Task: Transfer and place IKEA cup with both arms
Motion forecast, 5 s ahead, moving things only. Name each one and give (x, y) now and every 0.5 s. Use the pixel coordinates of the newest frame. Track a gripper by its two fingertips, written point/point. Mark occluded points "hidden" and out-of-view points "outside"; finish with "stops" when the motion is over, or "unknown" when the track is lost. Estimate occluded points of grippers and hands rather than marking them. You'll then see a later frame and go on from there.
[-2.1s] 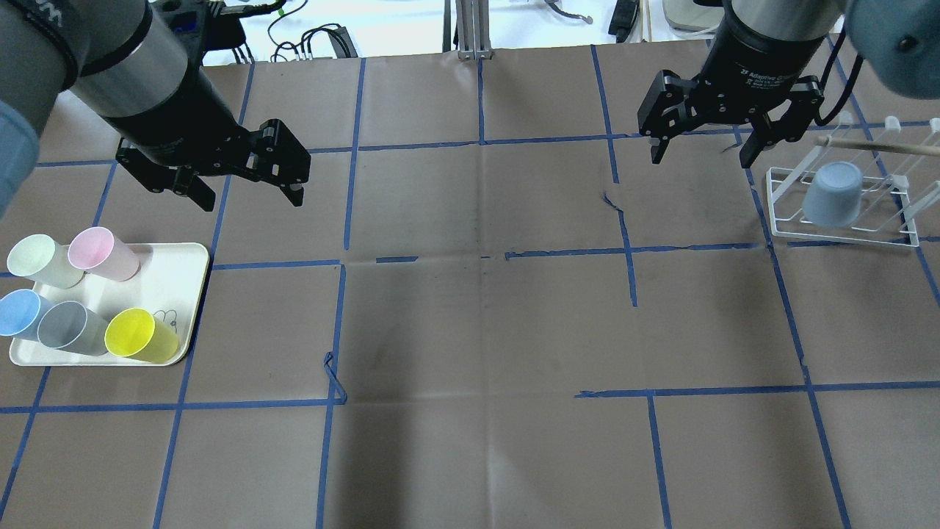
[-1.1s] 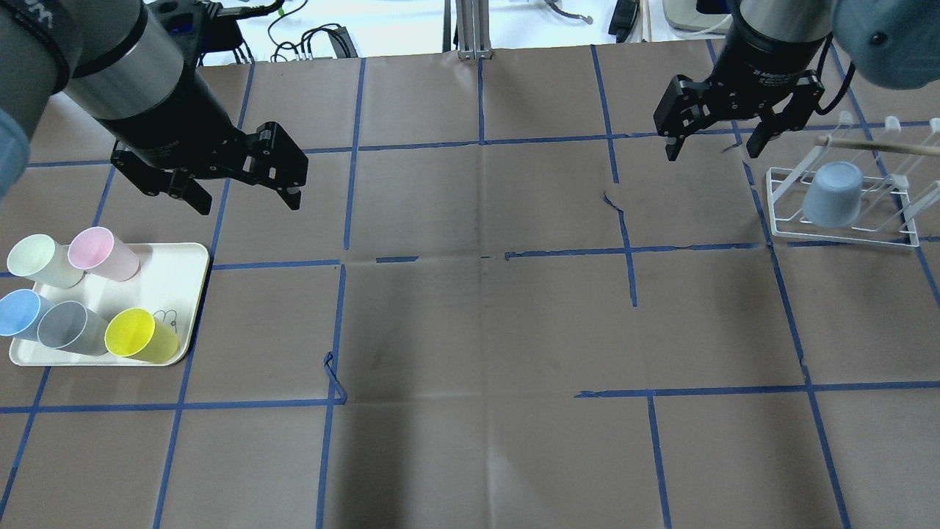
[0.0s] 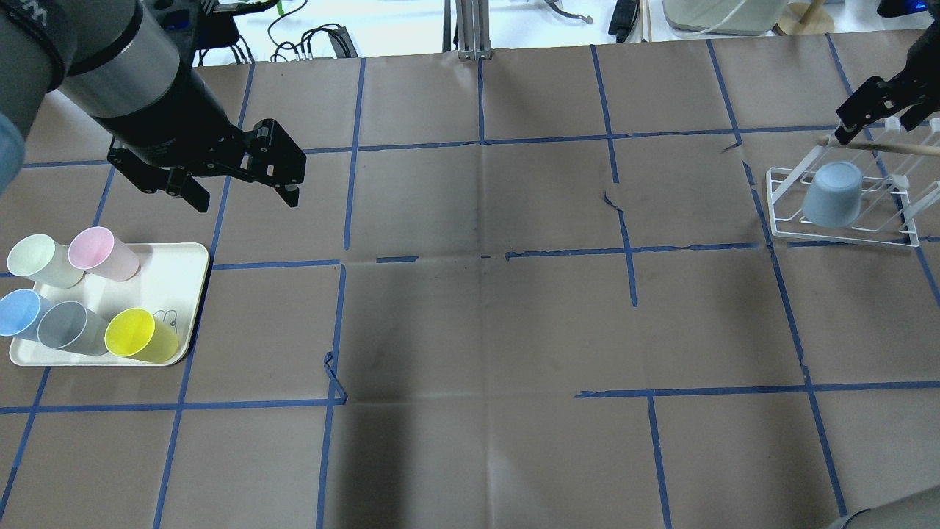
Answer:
light blue cup: (833, 194) (833, 194) (833, 194) (833, 194) (833, 194) (832, 195) (840, 188) (848, 170) (832, 157) (787, 143) (650, 126)
robot's left gripper: (210, 205)/(291, 200) (210, 205)/(291, 199) (211, 206)/(292, 201) (211, 207)/(292, 202) (211, 207)/(292, 202) (211, 207)/(292, 202) (211, 207)/(292, 202) (210, 206)/(292, 201) (204, 208)/(286, 203) (149, 210)/(232, 205) (130, 224)/(198, 216)
robot's right gripper: (842, 139)/(903, 126) (819, 177)/(876, 166) (814, 198)/(872, 186) (812, 190)/(871, 178) (811, 185)/(868, 173) (809, 185)/(858, 175) (818, 177)/(860, 169) (844, 154)/(888, 145) (864, 127)/(911, 121) (774, 118)/(805, 134) (647, 85)/(656, 123)

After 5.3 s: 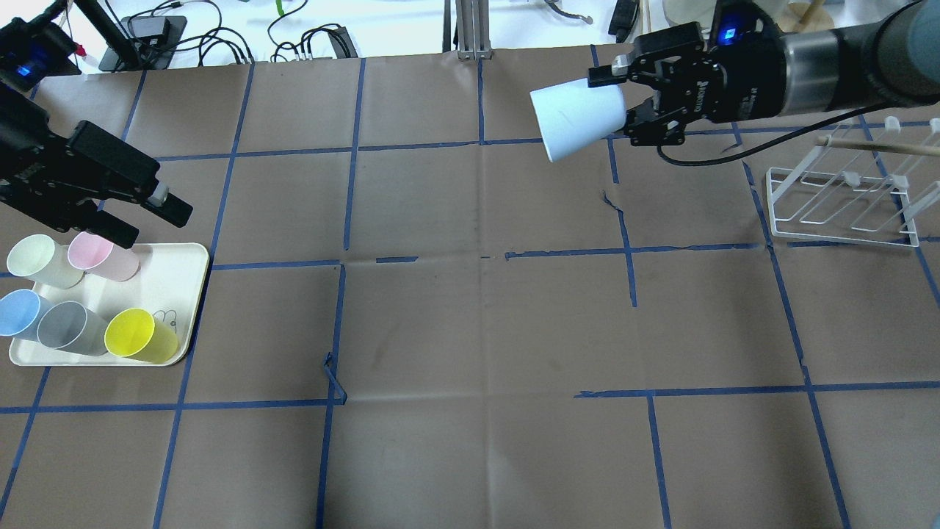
light blue cup: (579, 118) (471, 151) (424, 166) (419, 169) (419, 169) (419, 169) (419, 169) (417, 169) (413, 164) (376, 178) (315, 206)
robot's left gripper: (142, 241)/(190, 219) (208, 218)/(207, 157) (249, 192)/(231, 137) (296, 179)/(278, 120) (351, 191)/(338, 129) (378, 180)/(368, 123) (393, 166)/(390, 141) (394, 153)/(393, 152) (390, 151)/(390, 149) (377, 158)/(377, 157) (347, 208)/(347, 207)
robot's right gripper: (584, 81)/(586, 122) (474, 114)/(477, 153) (429, 135)/(434, 173) (429, 134)/(434, 173) (428, 134)/(433, 173) (428, 133)/(433, 172) (427, 133)/(433, 172) (428, 130)/(434, 172) (447, 106)/(452, 165) (533, 80)/(537, 142) (594, 165)/(632, 199)

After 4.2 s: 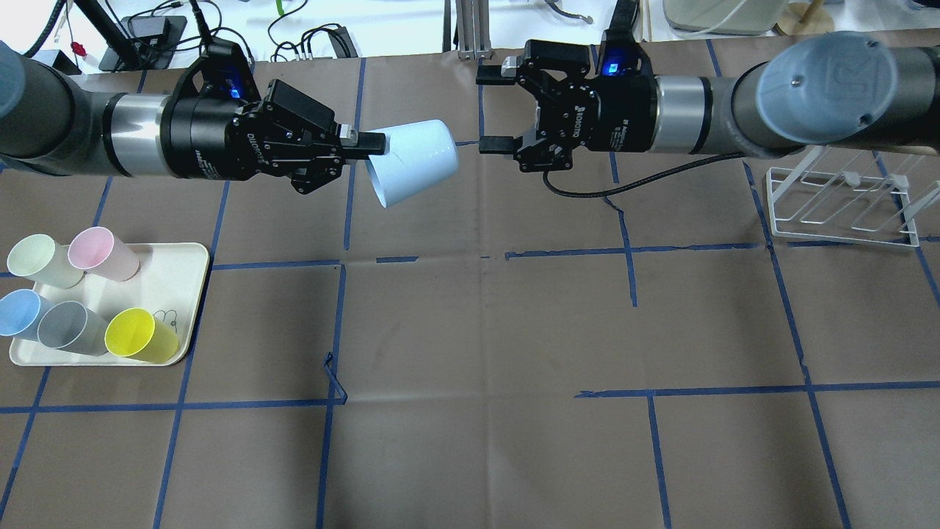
light blue cup: (411, 162) (351, 190) (290, 218) (230, 245) (162, 260) (149, 268) (156, 269) stops
robot's left gripper: (386, 149)/(386, 147) (369, 174)/(369, 172) (322, 228)/(323, 227) (247, 241)/(249, 241) (172, 252)/(173, 252) (162, 263)/(164, 263) (164, 266)/(172, 266) (144, 258)/(187, 254) (141, 231)/(200, 227) (191, 195)/(259, 196) (185, 164)/(262, 169)
robot's right gripper: (476, 81)/(479, 144) (559, 118)/(572, 171) (624, 174)/(676, 193) (648, 164)/(718, 165) (647, 156)/(721, 154) (638, 158)/(713, 153) (648, 148)/(724, 142) stops

